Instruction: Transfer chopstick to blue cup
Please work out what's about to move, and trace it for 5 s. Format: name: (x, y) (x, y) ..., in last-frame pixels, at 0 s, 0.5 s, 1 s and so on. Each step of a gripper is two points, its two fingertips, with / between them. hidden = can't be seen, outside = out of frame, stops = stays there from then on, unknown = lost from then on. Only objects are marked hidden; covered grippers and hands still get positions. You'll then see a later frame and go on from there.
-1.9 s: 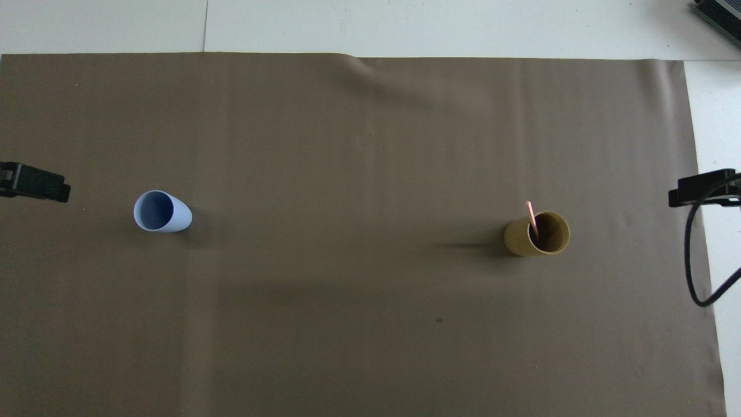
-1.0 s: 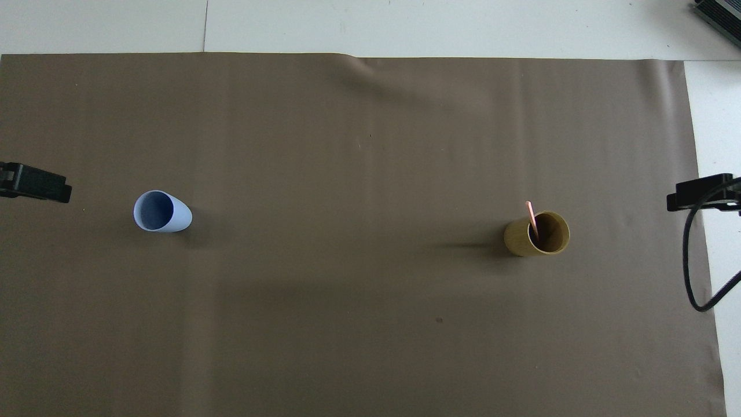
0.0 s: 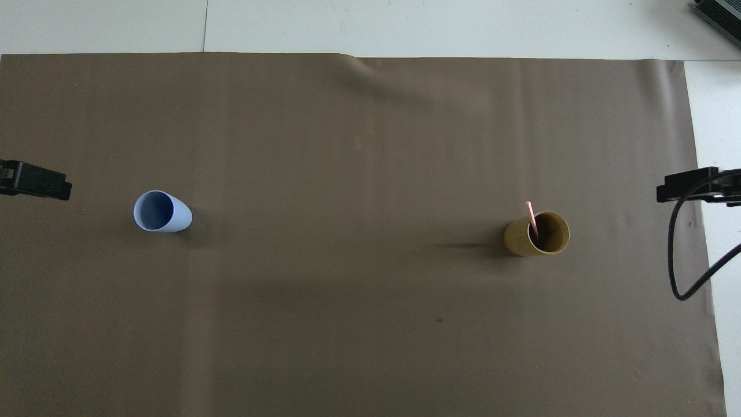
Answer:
robot's left gripper: (61, 190)/outside (53, 185)/outside (54, 184)/outside (54, 184)/outside (58, 181)/outside (66, 181)/outside (68, 181)/outside (68, 181)/outside (69, 182)/outside (76, 185)/(7, 175) (93, 185)/(29, 176)
robot's right gripper: (729, 198)/(663, 194) (728, 196)/(662, 195) (646, 177)/(597, 205) (594, 186)/(558, 218) (571, 197)/(540, 230) (561, 197)/(532, 231) (561, 197)/(532, 231) (561, 197)/(532, 231) (557, 200)/(532, 230) (554, 196)/(533, 221) (533, 189)/(513, 214)

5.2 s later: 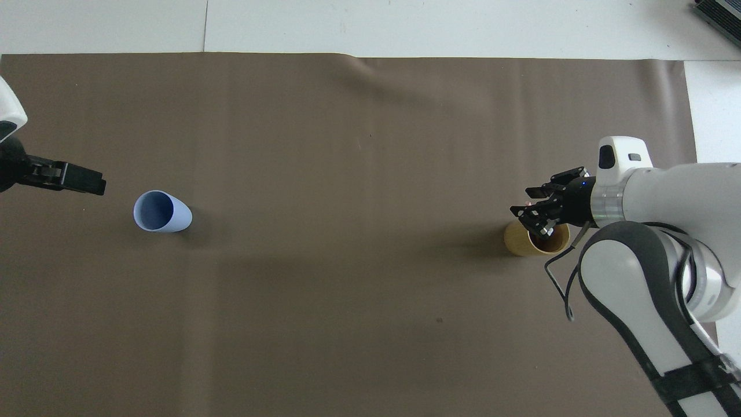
blue cup: (162, 212) (162, 212) (162, 212) (162, 212) (163, 212) (189, 206) (288, 221) (365, 240) (381, 242) (376, 246) (374, 246)
pink chopstick: (534, 221) (534, 221) (534, 221) (534, 221) (533, 222) (532, 223) (531, 220) (537, 216) (556, 215) (563, 214) (520, 216)
robot's left gripper: (97, 186)/(34, 178) (107, 188)/(48, 181) (142, 197)/(92, 192) (149, 200)/(109, 195) (155, 211)/(141, 210) (166, 205)/(165, 205) (275, 218)/(273, 219) (350, 242)/(348, 242) (362, 243)/(360, 243) (361, 247)/(352, 247) (361, 226)/(317, 230)
robot's right gripper: (529, 193)/(514, 210) (527, 195)/(517, 207) (527, 200)/(517, 213) (530, 205)/(520, 218) (530, 210)/(521, 221) (529, 214)/(522, 222) (530, 211)/(526, 216) (538, 203)/(536, 206) (562, 194)/(559, 197) (579, 187)/(576, 191) (542, 192)/(538, 194)

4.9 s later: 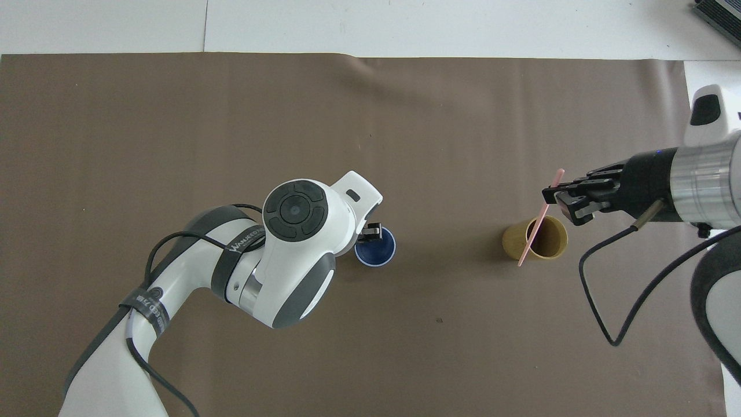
pink chopstick: (541, 218) (463, 212) (401, 200) (385, 201) (370, 220) stops
robot's left gripper: (365, 235)/(330, 237) (290, 216)/(239, 215) (193, 195)/(137, 188) (117, 184)/(46, 175) (105, 204)/(33, 196) (80, 203)/(7, 198) stops
robot's right gripper: (551, 192)/(547, 195) (482, 189)/(478, 192) (409, 176)/(404, 177) (393, 180)/(388, 182) (398, 189)/(371, 197) (468, 177)/(417, 188) (599, 188)/(538, 191) (729, 192)/(657, 183) outside/(689, 191) outside/(678, 198) outside/(677, 198)

